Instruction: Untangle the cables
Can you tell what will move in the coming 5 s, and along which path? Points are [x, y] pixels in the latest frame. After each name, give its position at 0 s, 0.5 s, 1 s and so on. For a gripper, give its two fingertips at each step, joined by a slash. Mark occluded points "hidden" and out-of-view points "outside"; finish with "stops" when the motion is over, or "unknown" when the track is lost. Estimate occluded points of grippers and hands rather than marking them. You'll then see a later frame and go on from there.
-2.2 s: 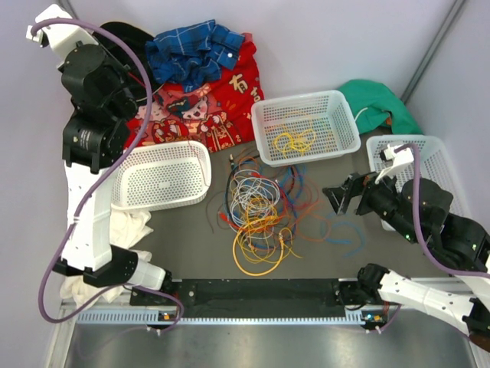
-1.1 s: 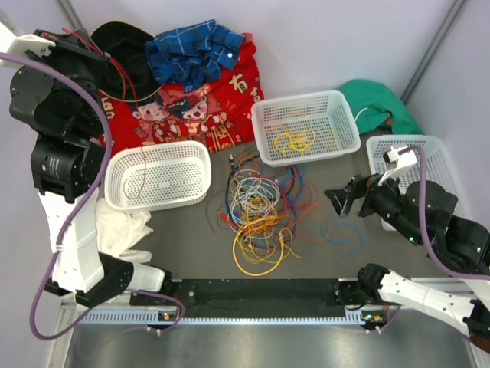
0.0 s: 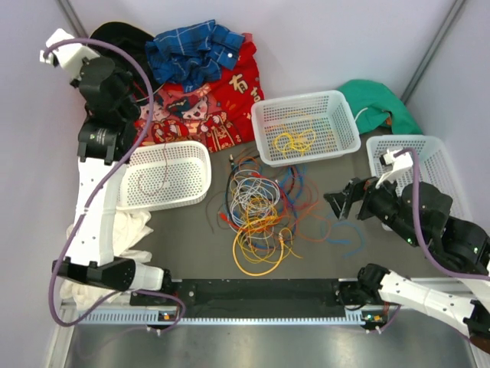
thin red wire: [153, 149] [158, 169] [167, 176] [161, 176] stops
thin red-orange wire: [282, 209] [282, 209] [282, 209] [282, 209] [282, 209] [282, 209] [280, 206] [294, 191] [296, 167] [296, 167] [293, 175]
robot's left gripper: [99, 65]/[99, 65] [128, 126]/[128, 126] [135, 155]/[135, 155] [123, 164]/[143, 147] [182, 161]/[204, 147] [206, 194]/[229, 185] [194, 197]/[217, 187] [208, 183]/[229, 177] [250, 174]/[263, 185] [288, 185]/[299, 206] [298, 192]/[298, 192]
robot's right gripper: [325, 192]/[353, 184] [312, 196]/[339, 187] [309, 197]/[336, 187] [307, 197]/[334, 188] [284, 222]/[308, 211] [274, 225]/[297, 215] [285, 206]/[285, 206] [303, 164]/[303, 164] [304, 146]/[304, 146] [299, 150]/[299, 150] [296, 155]/[312, 150]

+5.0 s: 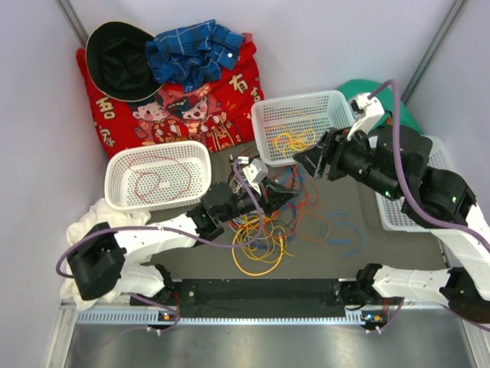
thin red-orange wire: [293, 175] [258, 159] [258, 153] [258, 152] [233, 134] [204, 127] [177, 119] [154, 122] [166, 153] [169, 168] [169, 173]
robot's left gripper: [298, 192]/[298, 192] [280, 123]/[280, 123] [286, 118]/[286, 118] [283, 119]/[283, 119] [239, 96]/[239, 96] [200, 71]/[200, 71] [157, 68]/[157, 68] [134, 69]/[134, 69] [133, 97]/[133, 97] [151, 159]/[152, 158] [145, 157]/[168, 142]
robot's right gripper: [296, 155]/[312, 150] [299, 188]/[322, 178] [274, 182]/[292, 168] [272, 173]/[272, 173] [284, 187]/[294, 182] [289, 185]/[311, 174] [295, 189]/[318, 178] [301, 189]/[325, 178] [302, 190]/[326, 179] [302, 194]/[326, 184] [299, 196]/[323, 186]

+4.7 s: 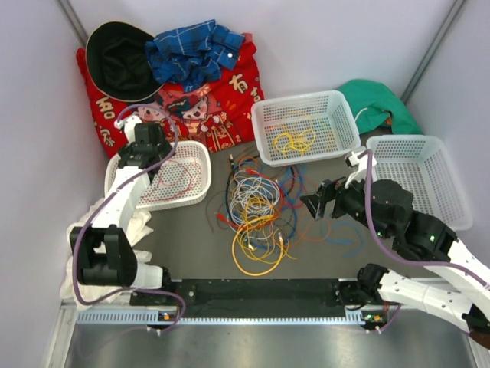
thin orange wire: [308, 225] [308, 225] [308, 225] [309, 218] [307, 195] [309, 184] [310, 188] [292, 182] [261, 153] [205, 135] [169, 146]
robot's left gripper: [140, 166]/[163, 152] [176, 162]/[198, 149] [224, 192]/[248, 187] [217, 194]/[241, 188] [247, 182]/[265, 188] [278, 177]/[290, 197] [302, 178]/[316, 200] [318, 174]/[318, 174] [301, 153]/[301, 153] [185, 71]/[185, 71] [142, 85]/[142, 85]
robot's right gripper: [301, 195]/[325, 185] [292, 212]/[316, 202] [299, 223]/[323, 221] [305, 212]/[305, 212] [314, 149]/[314, 149] [307, 160]/[307, 160] [304, 163]/[304, 163] [307, 166]/[307, 166] [307, 170]/[331, 165] [316, 173]/[341, 168] [316, 176]/[341, 171]

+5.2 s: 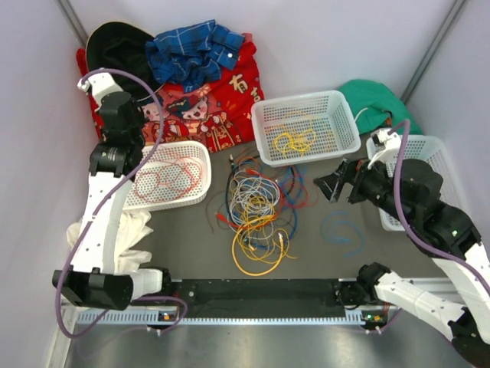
thin orange wire: [165, 157] [162, 171] [158, 175] [153, 180] stops
thin yellow wire: [259, 222] [259, 222] [259, 222] [259, 222] [259, 222] [257, 221] [261, 215] [271, 206] [279, 198] [280, 197] [274, 181]
thin yellow wire: [264, 238] [264, 238] [264, 238] [264, 238] [264, 238] [263, 238] [263, 235] [267, 229] [270, 224] [271, 223] [270, 216]
robot's left gripper: [129, 110]/[129, 110] [148, 146]/[148, 146] [147, 170]/[169, 156] [210, 181]/[234, 176] [224, 197]/[250, 193] [213, 201]/[238, 196] [212, 200]/[236, 195] [233, 180]/[254, 181] [256, 173]/[272, 182] [277, 171]/[279, 172] [260, 143]/[260, 143]
robot's right gripper: [315, 178]/[340, 173] [309, 185]/[334, 180] [301, 194]/[326, 190] [286, 213]/[309, 209] [258, 210]/[280, 203] [256, 204]/[267, 200] [271, 197]/[271, 197] [293, 166]/[293, 166] [297, 172]/[297, 172] [298, 174]/[298, 174] [300, 178]/[318, 171]

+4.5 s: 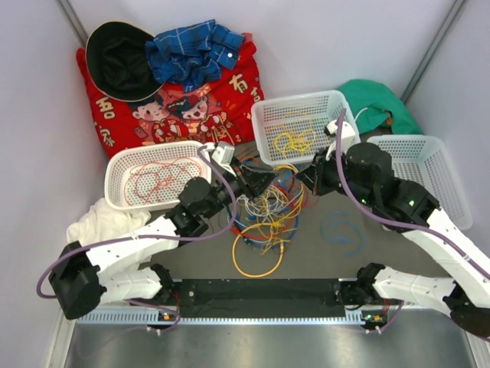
thin yellow wire: [280, 197] [274, 181] [270, 170] [273, 170] [282, 170] [285, 167] [287, 163] [288, 163] [285, 173] [284, 141] [288, 124]
thin yellow wire: [271, 223] [270, 216] [270, 211] [272, 210] [276, 213] [289, 218] [295, 221] stops
robot's left gripper: [277, 171]/[279, 172] [260, 143]/[260, 143] [260, 142]/[260, 142] [261, 146]/[261, 146] [238, 147]/[260, 152] [240, 158]/[261, 163] [258, 172]/[277, 182] [272, 170]/[287, 180] [289, 159]/[289, 159] [287, 88]/[287, 88] [290, 90]/[290, 90]
robot's right gripper: [298, 174]/[298, 174] [300, 178]/[318, 171] [297, 160]/[307, 156] [285, 152]/[287, 151] [294, 148]/[294, 148] [300, 144]/[300, 144] [306, 138]/[306, 138] [305, 140]/[305, 140] [309, 149]/[321, 143] [323, 161]/[348, 155] [332, 173]/[358, 170]

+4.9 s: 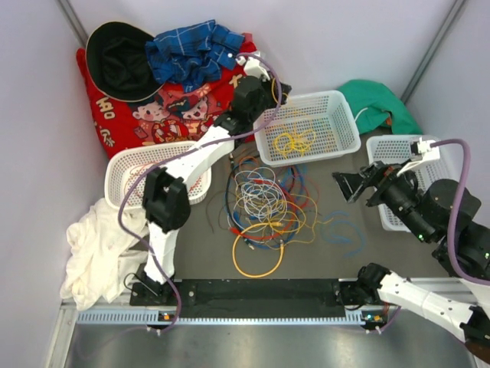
thin yellow wire: [287, 123] [293, 128] [300, 133] [302, 136] stops
thin yellow wire: [295, 221] [295, 221] [295, 221] [295, 221] [295, 219] [293, 196] [295, 208] stops
robot's left gripper: [289, 87]/[289, 87] [270, 103]/[293, 102] [240, 114]/[266, 110] [214, 171]/[239, 166] [195, 190]/[219, 184] [209, 188]/[230, 186] [233, 172]/[246, 179] [263, 158]/[272, 165] [281, 162]/[284, 166] [276, 160]/[280, 170] [287, 169]/[287, 170]
robot's right gripper: [334, 171]/[359, 167] [329, 177]/[358, 173] [306, 186]/[331, 181] [276, 213]/[297, 207] [273, 206]/[273, 206] [274, 153]/[274, 153] [283, 161]/[283, 161] [284, 166]/[284, 166] [285, 168]/[285, 168] stops

